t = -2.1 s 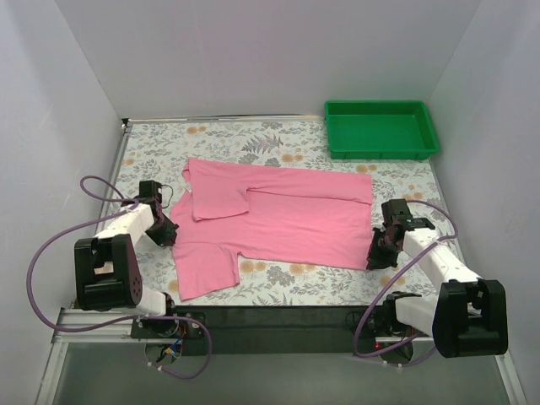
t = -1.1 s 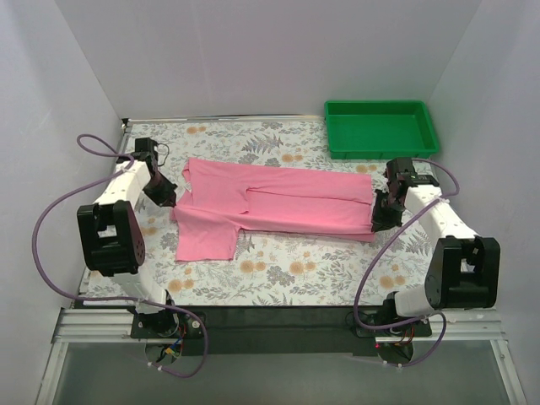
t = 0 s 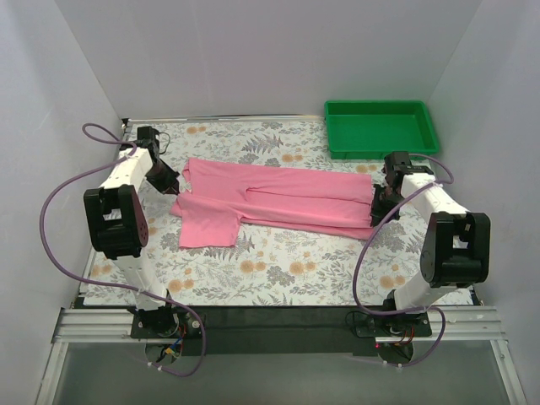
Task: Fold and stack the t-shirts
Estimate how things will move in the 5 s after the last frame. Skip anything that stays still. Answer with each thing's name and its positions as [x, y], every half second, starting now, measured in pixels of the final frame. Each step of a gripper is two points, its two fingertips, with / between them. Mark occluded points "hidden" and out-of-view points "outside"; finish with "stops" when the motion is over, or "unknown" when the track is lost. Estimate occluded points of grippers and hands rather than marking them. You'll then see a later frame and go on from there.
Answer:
robot's left gripper: [176, 195]/[178, 192] [178, 192]/[180, 190] [178, 197]/[180, 195] [178, 201]/[180, 199] [174, 203]/[180, 196] [169, 220]/[189, 201] [180, 244]/[199, 230] [185, 243]/[190, 240] [191, 202]/[194, 200] [208, 180]/[211, 178] [216, 172]/[218, 170]
robot's right gripper: [372, 225]/[374, 225] [374, 222]/[376, 222] [373, 222]/[374, 222] [372, 219]/[374, 219] [366, 217]/[375, 220] [357, 206]/[375, 210] [347, 216]/[364, 219] [332, 221]/[348, 222] stops

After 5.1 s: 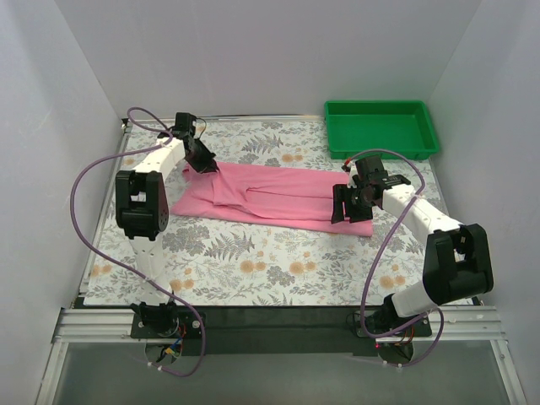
robot's left gripper: [217, 171]/[219, 169] [218, 162]/[220, 159] [218, 164]/[220, 162] [214, 164]/[216, 161] [213, 163]/[215, 161] [211, 163]/[213, 160] [207, 163]/[213, 157] [205, 177]/[218, 164] [222, 201]/[231, 193] [225, 198]/[229, 195] [235, 183]/[237, 181]
robot's right gripper: [332, 221]/[348, 221] [334, 221]/[350, 220] [336, 220]/[353, 219] [337, 217]/[349, 215] [342, 212]/[353, 212] [345, 206]/[358, 209] [357, 207]/[371, 210] [360, 196]/[375, 199] [358, 201]/[372, 204] stops

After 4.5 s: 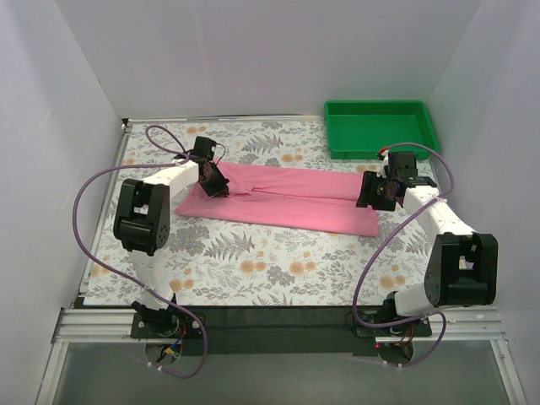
pink t-shirt: [278, 197] [278, 197] [278, 197] [278, 197] [277, 197] [277, 196] [277, 196] [277, 196] [271, 194] stops
robot's left gripper: [227, 195]/[229, 193] [237, 180]/[239, 178] [247, 171]/[251, 170] [255, 173]/[265, 170] [239, 176]/[250, 171] [195, 198]/[201, 192] [187, 199]/[198, 188] [195, 210]/[201, 205] [190, 205]/[197, 198] [189, 159]/[201, 152] [186, 170]/[202, 159]
robot's right gripper: [358, 205]/[372, 207] [357, 205]/[372, 207] [356, 205]/[370, 207] [355, 206]/[370, 208] [352, 208]/[366, 210] [355, 218]/[368, 222] [353, 218]/[368, 221] [343, 226]/[357, 226] [344, 235]/[359, 233] [305, 262]/[314, 253] [307, 238]/[317, 229]

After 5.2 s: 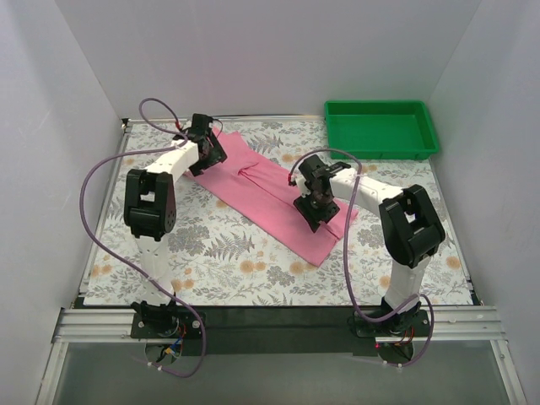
pink t-shirt: [270, 195] [272, 205] [264, 206] [257, 208] [252, 208] [252, 208] [252, 208] [252, 208] [257, 213] [252, 196] [250, 190]
robot's left gripper: [202, 172]/[219, 162] [211, 173]/[229, 165] [216, 160]/[240, 153] [199, 202]/[224, 184] [210, 280]/[229, 264] [225, 294]/[240, 285] [235, 296]/[243, 291] [239, 296]/[242, 294] [236, 294]/[240, 292] [231, 252]/[233, 250] [222, 223]/[225, 221]
robot's right gripper: [313, 231]/[324, 223] [301, 259]/[310, 249] [263, 281]/[271, 270] [305, 254]/[319, 247] [313, 269]/[325, 266] [306, 266]/[317, 264] [303, 267]/[313, 266] [304, 270]/[310, 269] [318, 278]/[319, 278] [301, 231]/[302, 231] [288, 202]/[290, 202]

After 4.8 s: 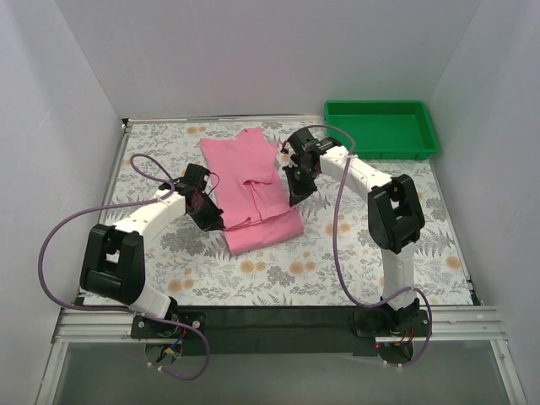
robot's left gripper: [223, 229]/[225, 227] [221, 219]/[223, 217] [218, 211]/[221, 209] [217, 211]/[222, 207] [216, 198]/[227, 192] [241, 223]/[245, 221] [240, 227]/[244, 225] [236, 211]/[240, 210] [233, 222]/[238, 220] [233, 225]/[236, 223] [234, 245]/[236, 244]
robot's right gripper: [291, 205]/[292, 205] [289, 199]/[290, 199] [286, 191]/[287, 191] [283, 191]/[287, 190] [280, 194]/[289, 192] [271, 207]/[275, 205] [261, 170]/[268, 169] [274, 190]/[281, 189] [288, 238]/[295, 237] [265, 220]/[267, 219] [249, 238]/[250, 238]

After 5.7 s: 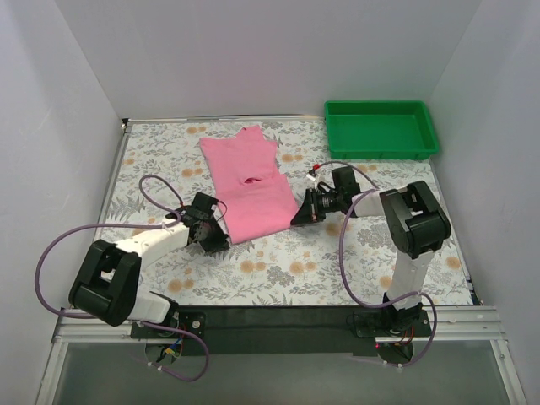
pink t-shirt: [250, 186] [251, 186] [251, 186] [256, 209] stops
robot's left gripper: [226, 247]/[230, 245] [225, 227]/[234, 221] [229, 224]/[237, 219] [206, 250]/[228, 239] [202, 266]/[224, 253] [215, 269]/[227, 262] [218, 270]/[230, 264] [222, 270]/[231, 266] [225, 271]/[233, 267] [232, 270]/[236, 268] [232, 268]/[236, 267]
robot's right gripper: [290, 222]/[290, 222] [291, 194]/[294, 193] [292, 218]/[295, 217] [297, 250]/[300, 249] [309, 249]/[324, 248] [302, 256]/[320, 255] [295, 258]/[311, 257] [292, 258]/[306, 257] [287, 259]/[301, 258] [294, 259]/[300, 259] [303, 261]/[304, 261]

